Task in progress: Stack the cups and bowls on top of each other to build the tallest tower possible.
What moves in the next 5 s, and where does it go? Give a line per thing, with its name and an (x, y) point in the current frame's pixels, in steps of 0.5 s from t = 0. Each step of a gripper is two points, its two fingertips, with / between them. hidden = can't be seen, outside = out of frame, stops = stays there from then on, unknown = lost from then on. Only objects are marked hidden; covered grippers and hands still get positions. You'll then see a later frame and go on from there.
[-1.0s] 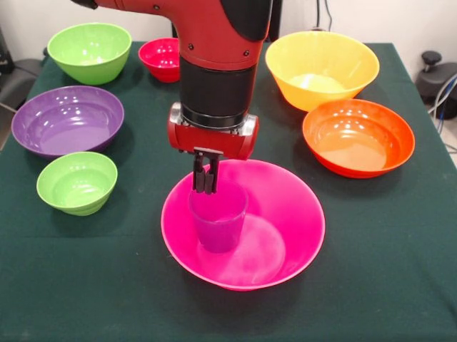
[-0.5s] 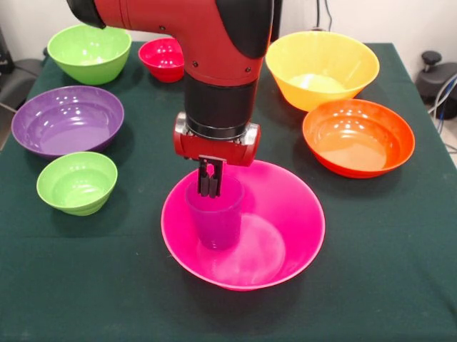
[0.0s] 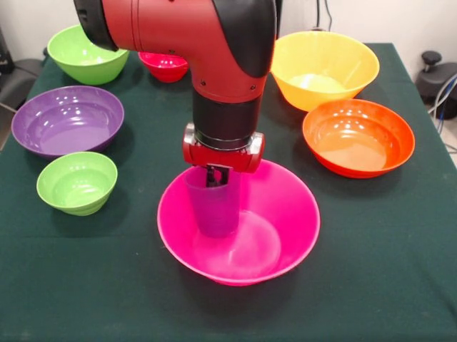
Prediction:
translucent purple cup: (215, 199) (228, 195) (234, 195) (232, 198) (225, 206) (222, 215) (220, 231) (219, 233) (216, 247) (215, 253) (222, 242)
large pink bowl: (239, 221) (227, 224) (227, 224) (227, 224) (227, 224) (227, 224) (227, 224) (227, 224) (226, 226) stops
black two-finger gripper: (211, 197)/(220, 199) (223, 200)/(232, 202) (228, 202)/(237, 203) (226, 202)/(236, 203) (219, 208)/(228, 209) (216, 233)/(225, 234) (214, 247)/(224, 248) (214, 249)/(224, 250) (211, 263)/(220, 264) (209, 266)/(219, 268) (218, 251)/(227, 252)

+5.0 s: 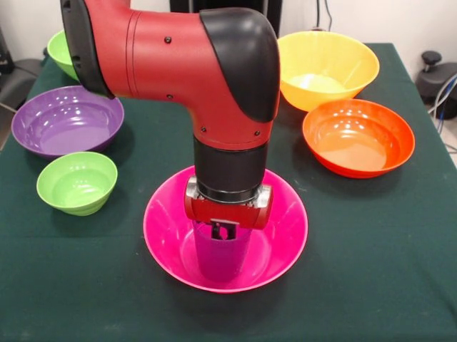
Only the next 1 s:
translucent purple cup: (222, 242) (231, 240) (231, 239)
black two-finger gripper: (218, 251)/(227, 252) (225, 247)/(234, 248) (226, 246)/(235, 247)

